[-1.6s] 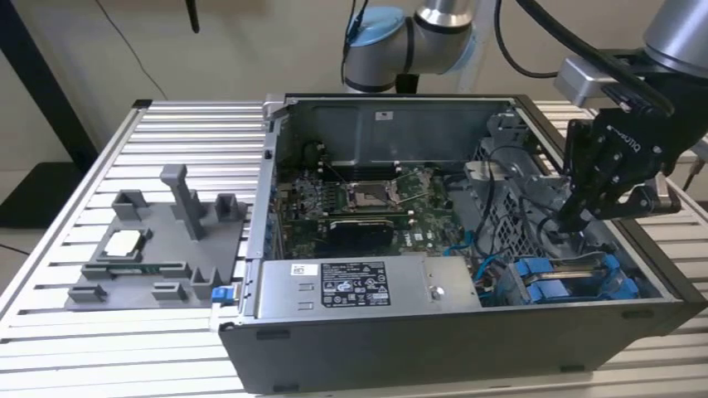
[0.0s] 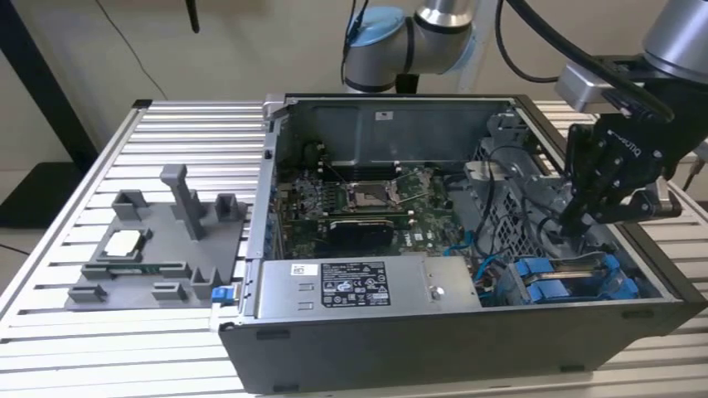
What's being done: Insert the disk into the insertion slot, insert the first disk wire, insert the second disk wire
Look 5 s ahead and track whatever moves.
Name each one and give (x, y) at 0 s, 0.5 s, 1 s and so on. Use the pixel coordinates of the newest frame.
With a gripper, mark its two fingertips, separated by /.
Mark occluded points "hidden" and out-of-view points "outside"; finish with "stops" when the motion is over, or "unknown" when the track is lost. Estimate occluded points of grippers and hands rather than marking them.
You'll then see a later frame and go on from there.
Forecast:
gripper: (571, 223)/(575, 229) (574, 226)/(578, 232) (576, 230)/(581, 236) (579, 235)/(584, 241) (583, 240)/(587, 246) (586, 246)/(590, 252) (585, 248)/(590, 255) (587, 249)/(591, 255) (586, 250)/(591, 257) stops

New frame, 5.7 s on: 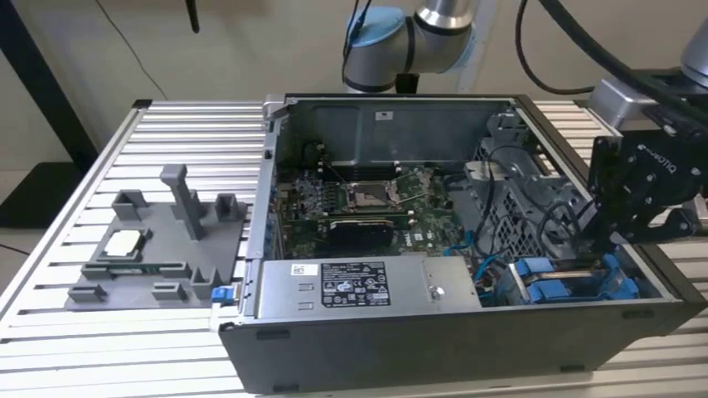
black disk cable: (571, 227) (574, 222) (577, 218) stops
gripper: (593, 236)/(601, 248) (601, 225)/(610, 237) (607, 214)/(617, 226) (608, 213)/(618, 225) (617, 212)/(628, 224) (619, 209)/(629, 220) (613, 193)/(622, 203) (617, 195)/(626, 205) (618, 198)/(627, 209) stops

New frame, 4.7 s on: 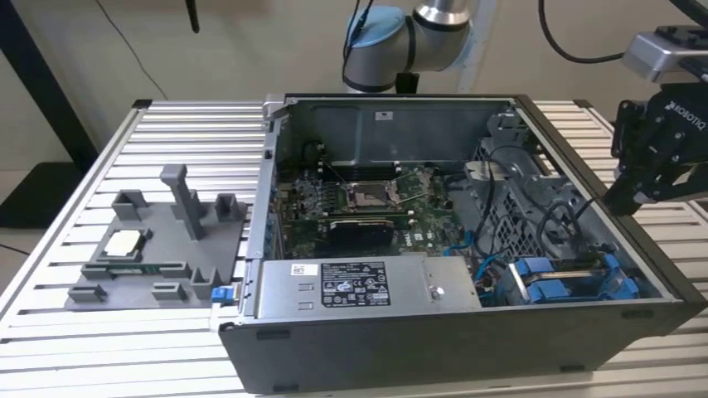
black disk cable: (579, 214) (574, 212) (571, 211) (568, 210) (565, 207) (560, 205) (556, 203) (552, 203) stops
gripper: (615, 199)/(624, 210) (614, 201)/(618, 206) (615, 202)/(618, 206) (610, 201)/(613, 205) (604, 198)/(608, 202) (599, 195)/(602, 199) (594, 193)/(597, 197) (589, 192)/(592, 196) (587, 192)/(590, 196) stops

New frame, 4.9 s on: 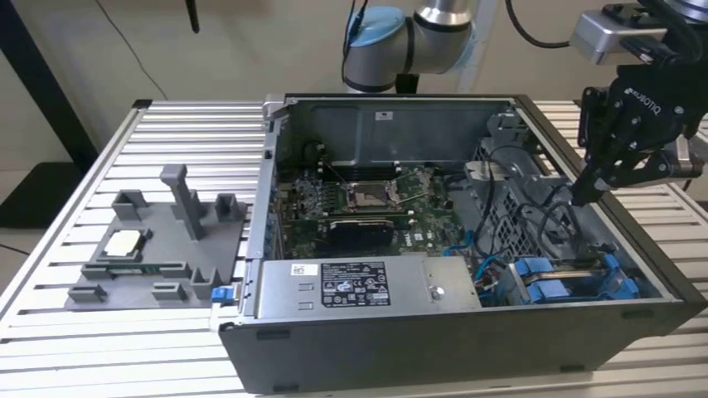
black disk cable: (550, 205) (549, 206) (549, 208) (550, 211) (551, 215) (551, 217) (551, 218) stops
gripper: (583, 193)/(586, 197) (580, 195)/(583, 199) (579, 198)/(582, 202) (582, 205)/(585, 209) (585, 213)/(588, 218) (585, 217)/(588, 222) (585, 218)/(588, 222) (581, 220)/(584, 225) (574, 225)/(577, 230) (576, 229)/(579, 234) (579, 231)/(583, 236)

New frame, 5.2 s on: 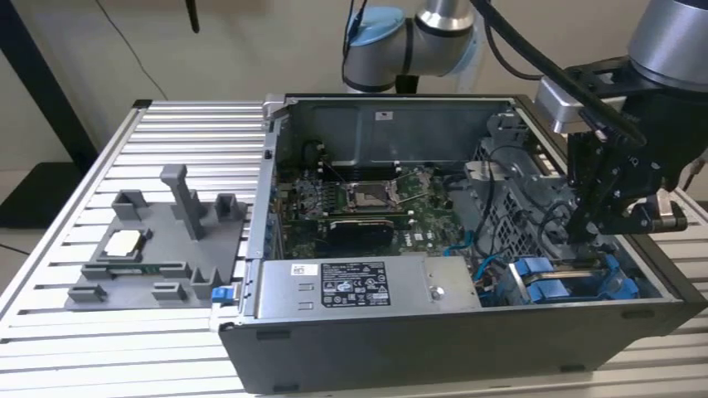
gripper: (579, 231)/(583, 236) (578, 233)/(581, 238) (577, 240)/(580, 245) (576, 242)/(579, 247) (576, 243)/(579, 248) (575, 245)/(578, 250) stops

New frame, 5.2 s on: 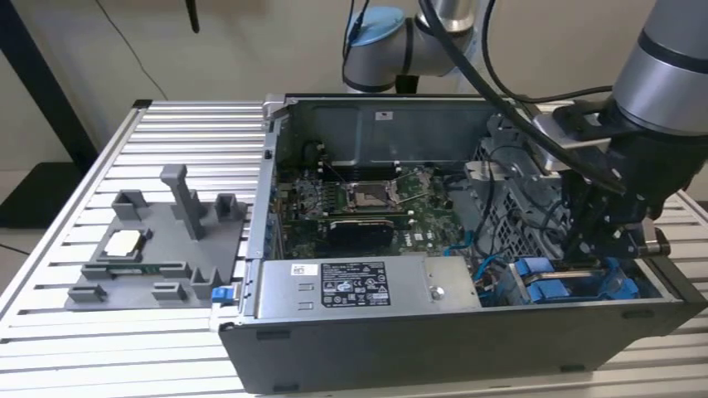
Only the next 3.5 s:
gripper: (574, 249)/(577, 253) (575, 248)/(578, 253) (575, 249)/(578, 254) (573, 253)/(575, 258) (572, 248)/(578, 258) (581, 236)/(588, 246) (584, 231)/(591, 241) (588, 225)/(596, 236)

